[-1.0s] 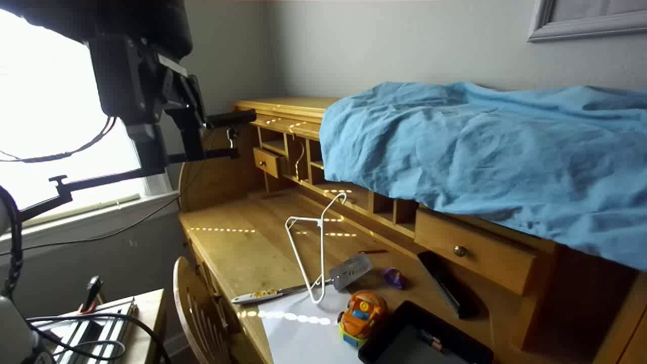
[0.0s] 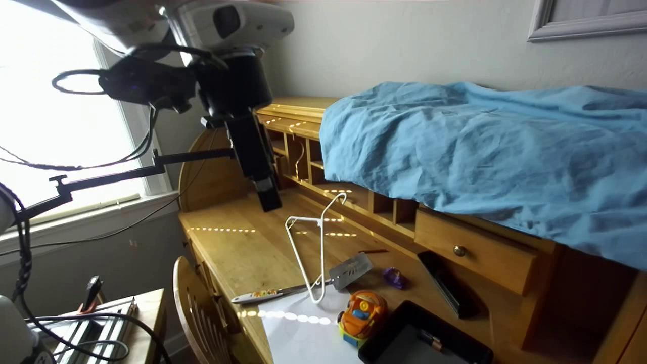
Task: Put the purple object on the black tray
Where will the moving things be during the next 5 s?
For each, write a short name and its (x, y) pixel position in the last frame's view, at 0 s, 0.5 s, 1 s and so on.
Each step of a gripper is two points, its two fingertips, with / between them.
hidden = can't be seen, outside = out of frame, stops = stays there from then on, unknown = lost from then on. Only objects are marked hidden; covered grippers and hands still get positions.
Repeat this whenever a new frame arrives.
gripper: (271, 208)/(273, 192) (291, 264)/(286, 242) (291, 266)/(287, 243) (338, 264)/(321, 245) (367, 280)/(347, 260) (388, 279)/(369, 260) (391, 282)/(370, 265) (395, 276)/(375, 262) (398, 291)/(377, 275) (407, 289)/(386, 274) (406, 285)/(384, 273)

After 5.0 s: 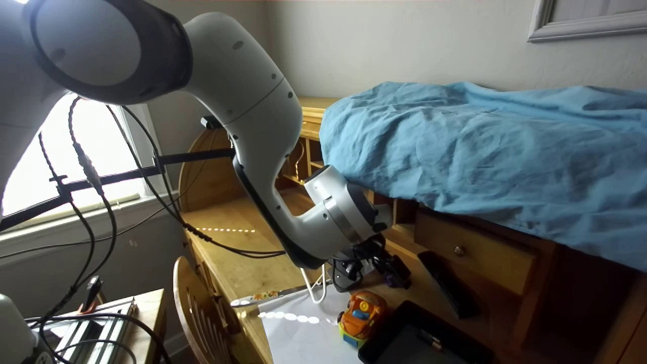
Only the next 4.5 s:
small purple object: (395, 279) (395, 279) (395, 279) (394, 279) (388, 281) (366, 300) (389, 349) (425, 336) (422, 345) (416, 355)
gripper: (406, 285)/(384, 273) (404, 283)/(390, 277) (400, 282)/(396, 280) (398, 288)/(395, 285) (389, 280)/(387, 278) (364, 302)/(365, 300) (380, 352)/(382, 348) (420, 344)/(420, 339) (392, 322)/(387, 304) (334, 295)/(320, 273)

